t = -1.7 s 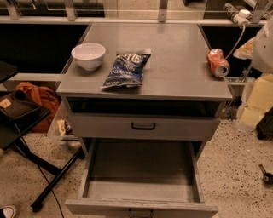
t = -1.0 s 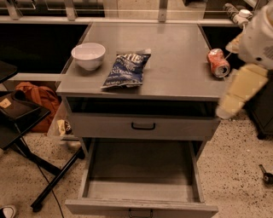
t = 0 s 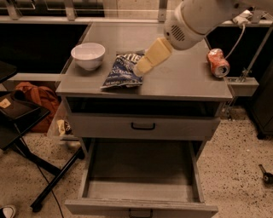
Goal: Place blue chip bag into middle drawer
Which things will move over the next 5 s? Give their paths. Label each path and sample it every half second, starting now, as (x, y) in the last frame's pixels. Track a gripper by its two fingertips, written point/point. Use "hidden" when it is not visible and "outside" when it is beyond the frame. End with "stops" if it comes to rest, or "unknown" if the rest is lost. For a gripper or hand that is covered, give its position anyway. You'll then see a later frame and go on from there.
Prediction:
blue chip bag: (127, 70) (127, 70) (127, 70) (127, 70) (127, 70) (126, 70) (122, 70) (122, 70) (122, 69) (129, 71) (148, 77)
robot gripper with yellow fingers: (137, 72)/(140, 69) (136, 69)/(139, 67) (128, 71)/(132, 69) (116, 75)/(121, 73) (105, 79)/(111, 77) (100, 76)/(108, 74) (103, 74)/(108, 72) (107, 73)/(112, 72) (110, 72)/(113, 71) (118, 73)/(121, 73) (139, 78)/(142, 79)

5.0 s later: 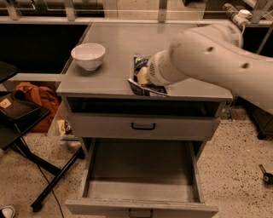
blue chip bag: (148, 77) (152, 95) (157, 112) (130, 133) (121, 143) (129, 150) (137, 156) (154, 163) (163, 167) (168, 171) (174, 173)
robot gripper with yellow fingers: (139, 78)/(142, 79) (142, 96)/(145, 96) (146, 114)/(149, 114) (120, 137)/(123, 136) (110, 149)/(113, 148) (119, 155)/(123, 155) (129, 162)/(132, 161) (146, 167)/(149, 167) (155, 171)/(158, 170) (161, 174)/(163, 174) (166, 176)/(169, 175)

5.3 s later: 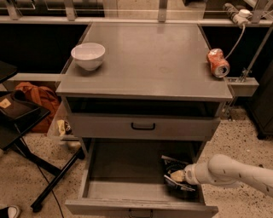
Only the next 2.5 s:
blue chip bag: (178, 173) (170, 174) (158, 181) stops
robot gripper with yellow fingers: (170, 177)/(173, 176) (163, 176)/(167, 175) (155, 178)/(160, 176) (165, 175)/(168, 172) (175, 171)/(177, 169) (181, 168)/(183, 166)

